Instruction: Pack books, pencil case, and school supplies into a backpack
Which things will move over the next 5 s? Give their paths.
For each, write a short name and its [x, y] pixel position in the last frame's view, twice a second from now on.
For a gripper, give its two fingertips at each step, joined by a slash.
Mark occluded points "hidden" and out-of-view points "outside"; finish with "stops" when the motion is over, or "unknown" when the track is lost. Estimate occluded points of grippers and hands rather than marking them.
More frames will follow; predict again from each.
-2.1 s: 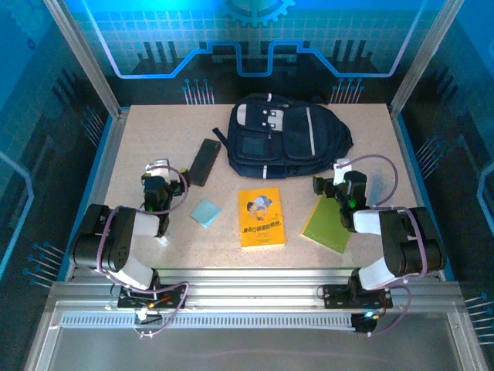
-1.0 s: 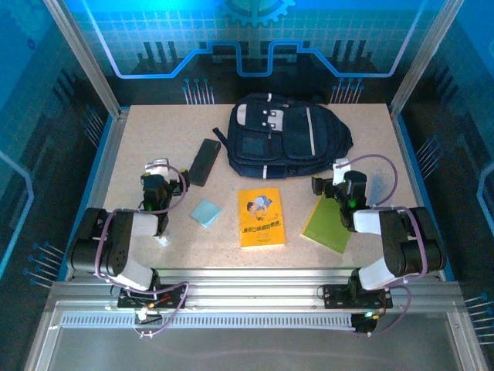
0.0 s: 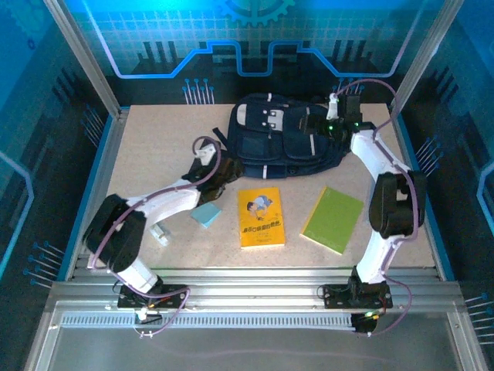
navy blue backpack: [287, 137] [286, 137] [284, 137] [291, 140] [294, 158] [294, 158] [292, 157] [283, 154] [282, 152] [285, 151] [294, 149]
yellow book: [261, 218] [261, 218] [261, 218] [261, 218] [261, 218] [261, 218] [258, 217] [249, 215] stops
left gripper: [242, 165]/[234, 175] [257, 164]/[249, 175] [257, 151]/[251, 164] [260, 128]/[254, 143] [264, 114]/[258, 130] [258, 144]/[251, 157] [269, 162]/[262, 173] [252, 136]/[246, 149] [250, 149]/[243, 161] [262, 170]/[255, 179] [266, 155]/[259, 165]
right gripper: [302, 121]/[308, 131] [320, 120]/[323, 132] [326, 135]/[328, 144] [313, 141]/[320, 151] [291, 156]/[302, 166] [320, 149]/[327, 161] [311, 166]/[322, 179] [300, 166]/[312, 178] [316, 159]/[326, 174] [314, 162]/[326, 177] [313, 160]/[321, 170]

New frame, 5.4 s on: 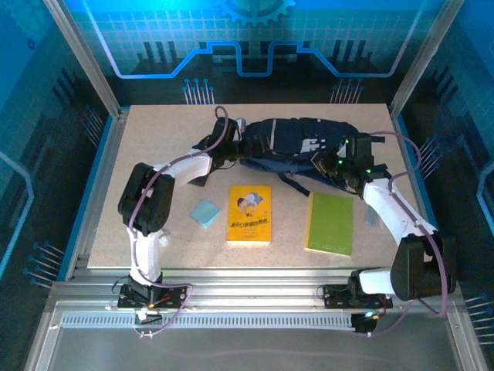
navy blue backpack: [300, 147] [296, 143] [294, 141] stops
left gripper: [269, 143]/[262, 153] [274, 169]/[267, 175] [288, 172]/[280, 177] [297, 163]/[289, 168] [292, 155]/[286, 158] [291, 154]/[286, 157] [288, 153]/[284, 156] [285, 152]/[282, 156] [289, 152]/[285, 156] [291, 152]/[287, 156] [293, 152]/[289, 155]
right gripper: [313, 158]/[317, 165] [310, 148]/[314, 153] [309, 144]/[313, 148] [309, 143]/[312, 147] stops

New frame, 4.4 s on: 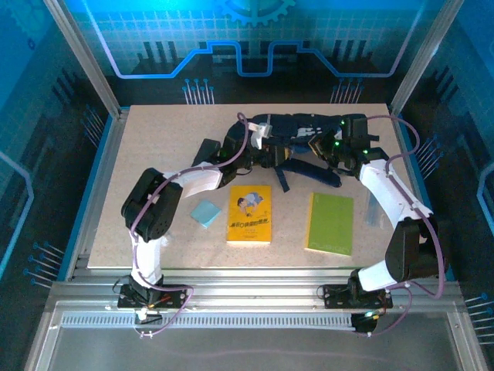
navy blue backpack: [294, 140] [295, 138] [295, 138] [301, 140] [293, 139] [292, 140] [292, 141] [295, 141] [294, 142] [289, 144] [282, 146]
left gripper: [290, 152]/[286, 156] [293, 152]/[289, 155] [289, 149]/[287, 152] [263, 161]/[262, 163] [256, 171]/[255, 174] [277, 171]/[275, 174] [286, 178]/[284, 181] [265, 174]/[263, 177] [265, 176]/[263, 179] [275, 179]/[274, 182] [288, 183]/[286, 186]
right gripper: [310, 142]/[313, 148] [310, 140]/[313, 145] [309, 138]/[313, 144] [323, 144]/[326, 149] [323, 145]/[327, 151] [318, 151]/[333, 172] [297, 165]/[304, 179] [298, 167]/[303, 176] [310, 162]/[316, 169] [312, 163]/[318, 171] [306, 170]/[313, 180]

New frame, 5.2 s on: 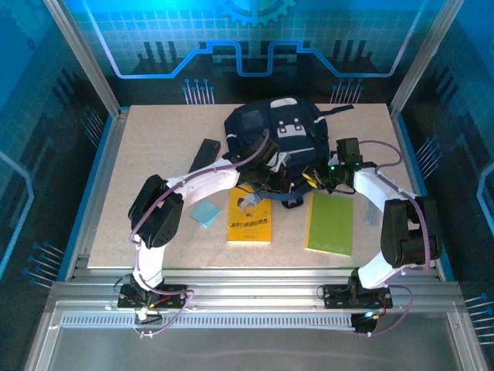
left gripper: [293, 185]/[291, 188] [272, 187]/[270, 190] [242, 175]/[239, 179] [234, 169]/[231, 174] [227, 162]/[223, 169] [220, 155]/[215, 164] [231, 208]/[225, 215] [233, 216]/[227, 224] [233, 215]/[227, 223] [234, 212]/[227, 221] [225, 202]/[219, 214]
right gripper: [303, 173]/[310, 183] [308, 173]/[314, 182] [315, 172]/[321, 181] [304, 173]/[314, 183] [293, 174]/[306, 185] [283, 175]/[299, 187] [265, 207]/[273, 215] [259, 211]/[268, 221] [256, 212]/[263, 221] [255, 214]/[260, 220] [250, 207]/[254, 212]

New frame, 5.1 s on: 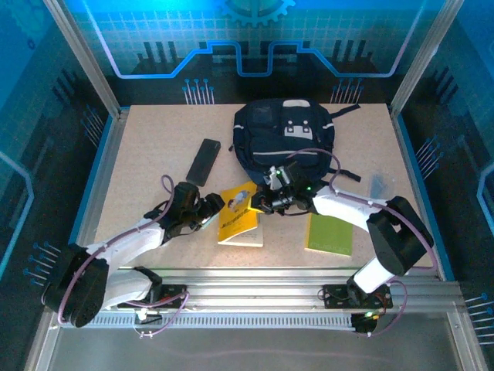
yellow book: [240, 215] [240, 214] [241, 212] [238, 200] [234, 180] [229, 160] [235, 151] [254, 150] [300, 155] [347, 160] [355, 159]
left gripper: [222, 199]/[217, 213] [225, 201]/[219, 213] [227, 203]/[221, 214] [226, 193]/[221, 203] [224, 176]/[219, 185] [221, 159]/[218, 167] [225, 149]/[220, 156] [236, 146]/[229, 153] [264, 160]/[256, 163] [292, 174]/[283, 173] [291, 176]/[283, 176]
right gripper: [249, 205]/[253, 210] [252, 205]/[256, 211] [254, 205]/[259, 211] [251, 196]/[256, 207] [242, 183]/[248, 200] [234, 169]/[241, 193] [240, 163]/[245, 183] [261, 164]/[264, 173] [305, 167]/[308, 175] [349, 171]/[352, 178] [358, 171]/[360, 178]

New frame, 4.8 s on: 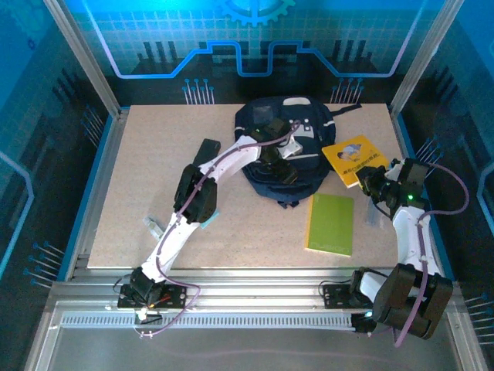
navy blue backpack: [286, 147] [286, 143] [283, 145] [279, 146] [277, 146] [276, 145] [274, 145] stops
left gripper: [294, 180]/[286, 178] [286, 170]/[280, 172] [286, 167]/[282, 170] [281, 129]/[279, 134] [280, 126]/[278, 131] [279, 123]/[277, 129] [278, 121]/[276, 126] [278, 129]/[276, 134] [279, 145]/[273, 153] [298, 199]/[291, 206] [306, 214]/[296, 221]
right gripper: [358, 172]/[360, 179] [358, 171]/[360, 178] [358, 175]/[360, 182] [364, 178]/[367, 185] [334, 168]/[337, 176] [304, 159]/[307, 167] [274, 149]/[278, 158] [312, 142]/[323, 160] [334, 198]/[349, 210] [334, 215]/[358, 234] [327, 215]/[344, 234]

